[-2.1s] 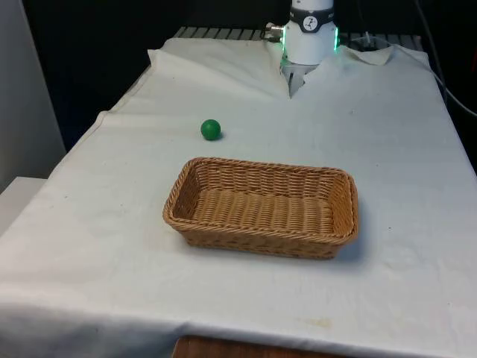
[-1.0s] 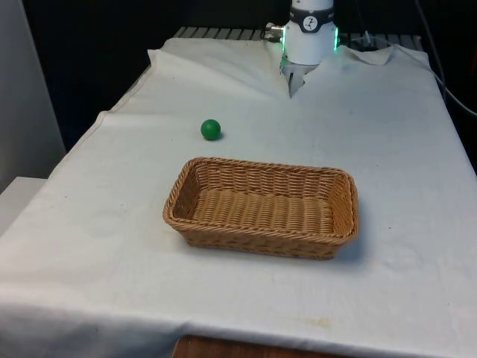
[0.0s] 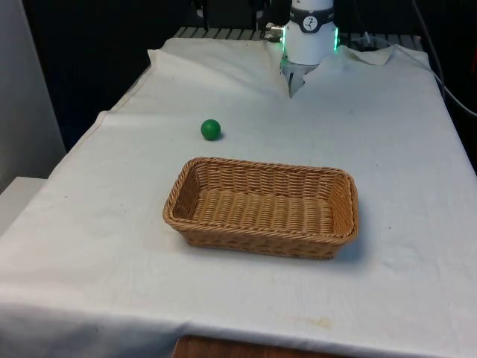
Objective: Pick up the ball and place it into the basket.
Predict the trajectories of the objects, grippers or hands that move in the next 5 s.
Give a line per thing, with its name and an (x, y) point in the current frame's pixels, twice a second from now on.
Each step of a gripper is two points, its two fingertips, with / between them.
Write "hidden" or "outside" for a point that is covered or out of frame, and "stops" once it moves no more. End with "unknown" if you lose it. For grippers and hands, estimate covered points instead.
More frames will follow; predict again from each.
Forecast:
green ball: (211, 130) (211, 130) (211, 130) (211, 130) (211, 130) (208, 129) (200, 127) (194, 124) (194, 111) (207, 99) (222, 94)
black robot gripper: (206, 28)/(254, 31) (202, 51)/(248, 55) (198, 74)/(242, 80) (192, 94)/(235, 102) (187, 109)/(228, 120) (186, 118)/(223, 129) (184, 120)/(212, 129) (182, 120)/(203, 126) (182, 108)/(204, 113) (194, 96)/(217, 100) (209, 91)/(233, 95)

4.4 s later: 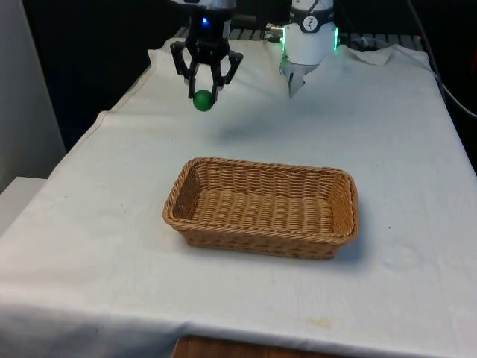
green ball: (203, 100) (219, 95) (235, 90) (252, 100) (265, 128) (269, 161) (269, 178) (272, 187) (274, 196) stops
black robot gripper: (191, 97)/(214, 101) (206, 92)/(230, 96) (221, 87)/(246, 91) (238, 97)/(265, 102) (250, 125)/(279, 131) (255, 158)/(283, 164) (253, 173)/(285, 181) (249, 176)/(290, 187) (245, 179)/(295, 193) (247, 171)/(303, 185) (255, 152)/(313, 164)

